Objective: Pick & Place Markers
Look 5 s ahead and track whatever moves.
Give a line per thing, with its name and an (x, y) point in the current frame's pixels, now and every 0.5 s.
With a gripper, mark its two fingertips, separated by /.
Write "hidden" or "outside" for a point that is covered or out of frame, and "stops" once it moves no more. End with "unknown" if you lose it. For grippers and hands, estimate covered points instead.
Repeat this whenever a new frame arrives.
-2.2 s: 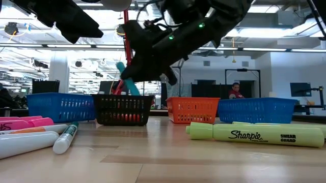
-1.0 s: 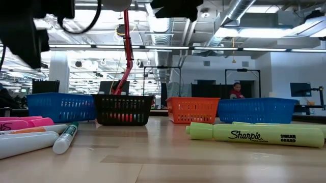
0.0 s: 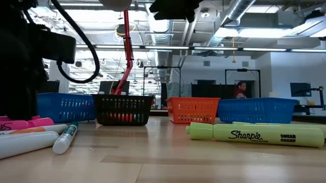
pink highlighter: (10, 120) (56, 70) (108, 61) (119, 94) (117, 105) stops
robot's left gripper: (32, 127)/(28, 129) (78, 78)/(78, 76) (137, 49)/(140, 47) (137, 89)/(141, 89) (138, 62)/(142, 55) (35, 76)/(22, 68) outside outside (49, 94)/(46, 93) (109, 33)/(108, 32) (131, 14)/(130, 12)
robot's right gripper: (151, 11)/(155, 17) (151, 8)/(154, 15) (151, 9)/(155, 16) (153, 14)/(157, 20) (157, 20)/(160, 25) (159, 24)/(163, 30) (158, 39)/(162, 44) (157, 41)/(161, 46) (154, 41)/(158, 46) (174, 3)/(174, 8) (155, 13)/(156, 20)

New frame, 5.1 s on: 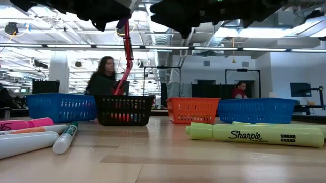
white marker with purple cap: (129, 12) (130, 12) (131, 15) (137, 23) (186, 54) (247, 81) hidden hidden hidden hidden hidden
robot's left gripper: (131, 14)/(130, 12) (131, 15)/(130, 13) (133, 19)/(132, 17) (134, 20)/(133, 17) (133, 25)/(132, 21) stops
robot's right gripper: (149, 10)/(150, 18) (134, 3)/(135, 12) (134, 1)/(134, 5) (135, 11)/(135, 13) (183, 34)/(183, 35) (247, 84)/(249, 84) (250, 108)/(253, 106) (241, 78)/(243, 79) (279, 100)/(272, 102) (285, 131)/(275, 129) (269, 135)/(266, 133)

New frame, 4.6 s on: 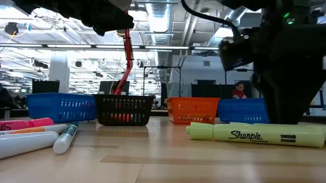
robot's right gripper: (284, 134)/(275, 131) (262, 131)/(261, 131) (261, 85)/(260, 84) (251, 83)/(252, 83) (254, 104)/(255, 103) (255, 109)/(256, 108) (243, 106)/(244, 105) (246, 107)/(249, 106) (255, 80)/(257, 80) (294, 49)/(284, 60) (284, 3)/(269, 29)

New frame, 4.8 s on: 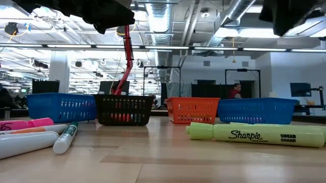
yellow Sharpie highlighter: (256, 134) (256, 134) (256, 134) (256, 134) (256, 134) (248, 133) (235, 131) stops
yellow Sharpie highlighter: (281, 131) (281, 131) (281, 131) (281, 131) (281, 131) (275, 130) (265, 129) (262, 129) (264, 129) (263, 129) (260, 129)
robot's left gripper: (134, 21)/(133, 16) (134, 20)/(134, 15) (134, 20)/(134, 15) (134, 20)/(134, 15) (135, 17)/(134, 12) (136, 13)/(135, 7) stops
robot's right gripper: (292, 14)/(277, 35) (280, 43)/(268, 61) (291, 92)/(276, 103) (286, 88)/(273, 100) (264, 96)/(255, 105) (263, 144)/(250, 139) (234, 135)/(228, 131) (243, 138)/(231, 130) (217, 127)/(205, 120) (196, 120)/(190, 119) (193, 152)/(187, 146)

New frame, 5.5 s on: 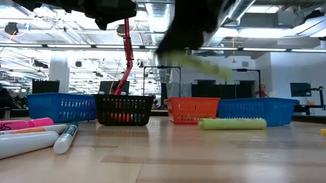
pink highlighter: (117, 105) (117, 105) (117, 105) (117, 105) (117, 105) (117, 105) (114, 107) (114, 110) (117, 114) (118, 117) (118, 117)
yellow Sharpie highlighter: (196, 64) (167, 6) (143, 6) (129, 7) (125, 8) (118, 55) hidden hidden hidden hidden hidden
yellow Sharpie highlighter: (232, 124) (210, 120) (215, 121) (213, 121) (213, 121) (215, 121) (213, 121) (212, 121) (212, 121) (210, 116) (204, 105)
robot's left gripper: (136, 13)/(135, 7) (136, 10)/(134, 4) (136, 10)/(134, 3) (136, 9)/(135, 3) (136, 8)/(135, 5) (124, 61)/(125, 58) (127, 101)/(130, 97) (132, 69)/(135, 60) (131, 35)/(131, 27) stops
robot's right gripper: (157, 53)/(157, 55) outside outside outside outside (136, 4)/(144, 7) (164, 35)/(167, 35) (175, 80)/(176, 79) (209, 117)/(203, 111) (208, 129)/(205, 124) (192, 105)/(192, 105)

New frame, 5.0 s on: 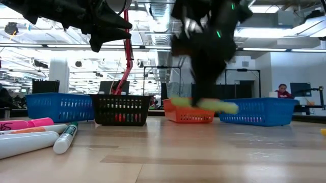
yellow Sharpie highlighter: (204, 105) (140, 63) (127, 86) hidden hidden hidden hidden hidden hidden hidden hidden
pink highlighter: (21, 126) (21, 126) (21, 126) (21, 126) (21, 126) (23, 126) (29, 126) (57, 76) (79, 82) (100, 103) (112, 116)
white marker with green cap: (66, 138) (66, 138) (66, 138) (66, 138) (66, 138) (68, 138) (74, 138) (118, 137) (158, 137) (198, 137) (222, 137)
white marker with orange cap: (37, 132) (37, 132) (37, 132) (37, 132) (37, 132) (38, 132) (42, 132) stops
robot's left gripper: (131, 35)/(131, 28) (131, 34)/(131, 26) (129, 28)/(129, 19) (117, 8)/outside (101, 3)/outside (13, 105)/(10, 96) (7, 138)/(5, 135) (54, 94)/(56, 90) (124, 81)/(128, 79) (124, 87)/(130, 84) (127, 50)/(130, 45)
robot's right gripper: (192, 105)/(192, 105) (133, 56)/(135, 58) (121, 82)/(125, 85) (132, 50)/(138, 57) (174, 30)/(174, 38) (168, 36)/(168, 43) (166, 38)/(166, 44) (166, 38)/(167, 44) (166, 39)/(166, 45) (168, 41)/(169, 47) (201, 97)/(206, 102)

